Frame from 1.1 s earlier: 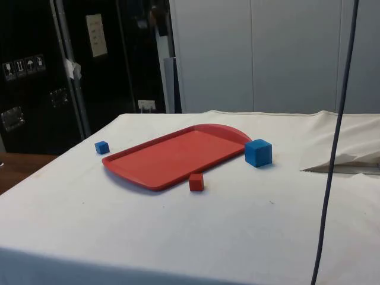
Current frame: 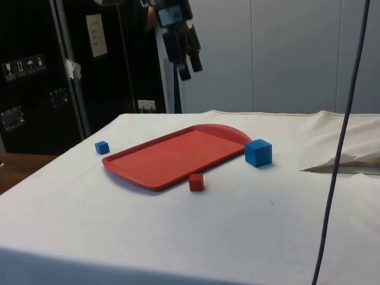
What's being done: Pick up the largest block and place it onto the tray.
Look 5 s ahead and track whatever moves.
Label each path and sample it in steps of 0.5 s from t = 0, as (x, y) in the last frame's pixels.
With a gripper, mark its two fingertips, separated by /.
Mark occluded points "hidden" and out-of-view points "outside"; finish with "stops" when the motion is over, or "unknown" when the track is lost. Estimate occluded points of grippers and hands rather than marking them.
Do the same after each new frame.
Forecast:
large blue block: (258, 153) (258, 153) (258, 153) (258, 153) (258, 153) (258, 153) (258, 153) (258, 154) (257, 153) (250, 144) (238, 132)
robot gripper: (186, 78)/(198, 70) (203, 95)/(213, 85) (220, 107)/(227, 97) (235, 119)/(239, 109) (248, 128)/(249, 118) (257, 142)/(255, 131) (260, 148)/(258, 137) (263, 153)/(261, 143) (265, 155)/(262, 145) (258, 146)/(255, 136) (245, 135)/(244, 126)

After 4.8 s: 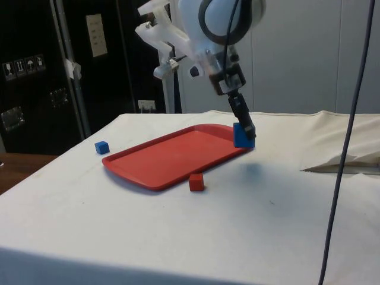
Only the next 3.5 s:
large blue block: (244, 135) (229, 128) (211, 121) (194, 120) (187, 126) (181, 133) (179, 143) (178, 145)
robot gripper: (252, 138)/(249, 128) (235, 131)/(235, 122) (217, 124)/(218, 116) (199, 123)/(201, 115) (191, 129)/(194, 120) (185, 137)/(189, 127) (181, 142)/(187, 131) (180, 143)/(186, 129)

